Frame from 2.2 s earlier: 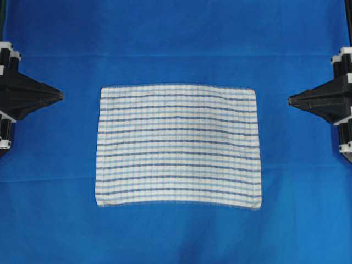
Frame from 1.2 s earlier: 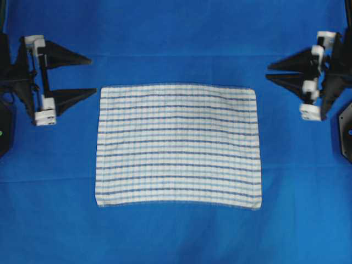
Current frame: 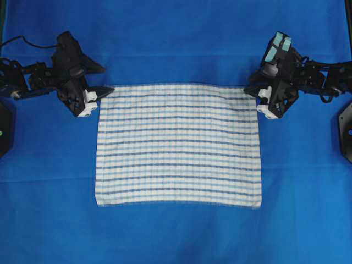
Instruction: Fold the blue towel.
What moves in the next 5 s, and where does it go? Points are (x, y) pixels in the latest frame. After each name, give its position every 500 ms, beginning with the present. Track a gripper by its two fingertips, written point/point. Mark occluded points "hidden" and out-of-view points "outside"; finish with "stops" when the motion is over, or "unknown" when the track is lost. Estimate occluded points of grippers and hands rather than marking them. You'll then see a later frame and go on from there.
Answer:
blue-striped white towel: (178, 145) (178, 144) (179, 140) (180, 138) (179, 156) (179, 166) stops
robot's left gripper: (105, 72)/(113, 92) (110, 88)/(111, 90) (114, 80)/(115, 83) (109, 80)/(110, 83) (107, 127)/(107, 130) (101, 169)/(101, 172) (104, 180)/(103, 184) (105, 172)/(102, 192) (111, 143)/(109, 165) (112, 131)/(112, 152) (106, 131)/(107, 151)
robot's right gripper: (247, 96)/(256, 77) (249, 92)/(253, 83) (252, 82)/(256, 73) (254, 79)/(259, 70) (258, 130)/(259, 120) (263, 174)/(263, 163) (256, 188)/(255, 178) (254, 191)/(254, 176) (253, 163)/(259, 133) (255, 148)/(262, 119) (251, 150)/(259, 122)

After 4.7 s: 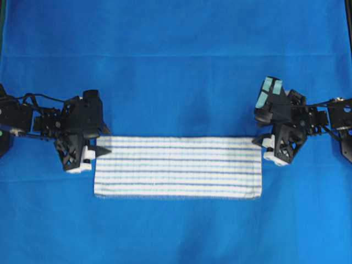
blue-striped white towel: (178, 168) (178, 166) (178, 165) (181, 154) (187, 134) (192, 123) (204, 113) (221, 115) (239, 116) (242, 118) (213, 122)
robot's left gripper: (110, 132)/(110, 152) (106, 132)/(107, 149) (105, 138)/(105, 142) (105, 133)/(105, 137) (108, 129)/(108, 133) (118, 142)/(118, 147) (167, 179)/(166, 183) (232, 195)/(231, 199) (257, 184)/(257, 189) (256, 185)/(255, 190) (200, 182)/(200, 186)
robot's right gripper: (253, 149)/(261, 121) (252, 147)/(258, 124) (253, 139)/(255, 131) (260, 130)/(262, 121) (270, 118)/(272, 109) (264, 105)/(267, 95) (243, 49)/(248, 41) (219, 31)/(224, 22) (228, 33)/(234, 24) (234, 40)/(239, 31) (191, 43)/(196, 35)

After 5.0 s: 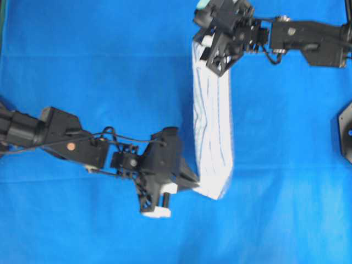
blue-striped white towel: (213, 122) (210, 122) (203, 121) (197, 121) stops
robot's left gripper: (201, 182)/(200, 186) (194, 179)/(193, 183) (184, 165)/(181, 192) (142, 119)/(142, 147) (126, 74)/(129, 102) (140, 62)/(146, 88) (167, 42)/(176, 64) (170, 40)/(180, 59) (179, 49)/(181, 53) (180, 47)/(181, 50) (177, 33)/(179, 36)
robot's right gripper: (192, 43)/(196, 35) (189, 43)/(193, 35) (182, 51)/(196, 21) (212, 59)/(224, 28) (236, 116)/(240, 81) (234, 94)/(242, 62) (220, 62)/(232, 36) (215, 62)/(227, 39) (219, 55)/(224, 47) (220, 51)/(225, 43) (220, 41)/(225, 33)

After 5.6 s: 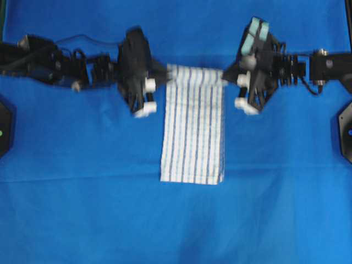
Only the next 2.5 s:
blue-striped white towel: (194, 125) (194, 138) (193, 143) stops
robot's left gripper: (174, 75)/(175, 79) (171, 142)/(171, 145) (168, 161)/(168, 164) (168, 157)/(167, 164) (168, 148)/(165, 173) (151, 132)/(146, 162)
robot's right gripper: (223, 82)/(227, 72) (223, 138)/(225, 126) (223, 164)/(224, 153) (221, 165)/(222, 154) (216, 175)/(219, 145) (223, 161)/(225, 123)

